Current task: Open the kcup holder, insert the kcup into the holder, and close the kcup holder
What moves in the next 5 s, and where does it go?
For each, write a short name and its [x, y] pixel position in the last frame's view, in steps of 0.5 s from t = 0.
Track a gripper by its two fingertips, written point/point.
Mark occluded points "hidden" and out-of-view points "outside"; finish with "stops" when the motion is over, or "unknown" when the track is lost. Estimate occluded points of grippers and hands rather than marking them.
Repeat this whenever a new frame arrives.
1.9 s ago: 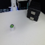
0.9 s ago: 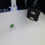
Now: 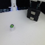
black K-cup holder drawer with silver handle: [34, 10] [34, 10] [34, 10] [34, 10] [34, 10] [34, 10] [34, 11] [34, 12] [33, 14] [33, 15] [33, 16]
robot gripper: [31, 7]/[37, 9] [31, 9]/[37, 11] [31, 11]/[36, 14] [30, 13]/[36, 15] [30, 13]/[35, 15] [31, 13]/[35, 15] [30, 14]/[35, 16] [30, 16]/[35, 18] [29, 18]/[34, 20] [28, 20]/[34, 23] [27, 21]/[34, 24]

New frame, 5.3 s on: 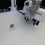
robot gripper: [27, 22]/[34, 25] [26, 21]/[34, 25] [24, 19]/[30, 26] [22, 18]/[26, 26] [20, 19]/[22, 27] [17, 20]/[18, 28] [14, 21]/[14, 30] [11, 24]/[11, 32] [11, 25]/[11, 33] [11, 25]/[11, 32] [12, 25]/[12, 31]

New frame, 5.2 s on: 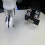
white K-cup with green lid: [12, 27] [12, 28] [14, 23] [18, 17] [23, 11] [27, 8] [30, 7] [32, 7] [33, 9] [33, 10] [33, 11]
robot gripper: [12, 25]/[12, 31] [12, 26]/[12, 29] [14, 20]/[14, 25] [17, 13]/[19, 17] [22, 7]/[25, 11] [26, 5]/[29, 7] [29, 4]/[32, 6] [31, 4]/[35, 6] [31, 6]/[35, 8] [31, 8]/[35, 10] [31, 8]/[35, 10]

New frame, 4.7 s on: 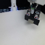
white K-cup with green lid: [33, 11] [33, 10] [34, 11] [33, 12] [33, 14] [33, 14] [33, 14] [33, 15] [33, 15] [33, 15] hidden
robot gripper: [31, 8]/[35, 10] [32, 8]/[35, 10] [32, 8]/[36, 10] [32, 10]/[36, 12] [31, 12]/[35, 14] [31, 11]/[36, 13] [31, 10]/[38, 11] [30, 11]/[37, 13] [28, 13]/[35, 14] [26, 16]/[34, 19] [26, 21]/[35, 23]

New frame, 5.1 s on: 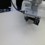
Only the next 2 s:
black K-cup holder drawer with silver handle: [33, 16] [33, 16] [33, 15] [33, 14] [34, 12]
robot gripper: [27, 22]/[35, 24] [27, 24]/[35, 24] [29, 23]/[35, 23] [31, 22]/[37, 21] [32, 19]/[37, 17]

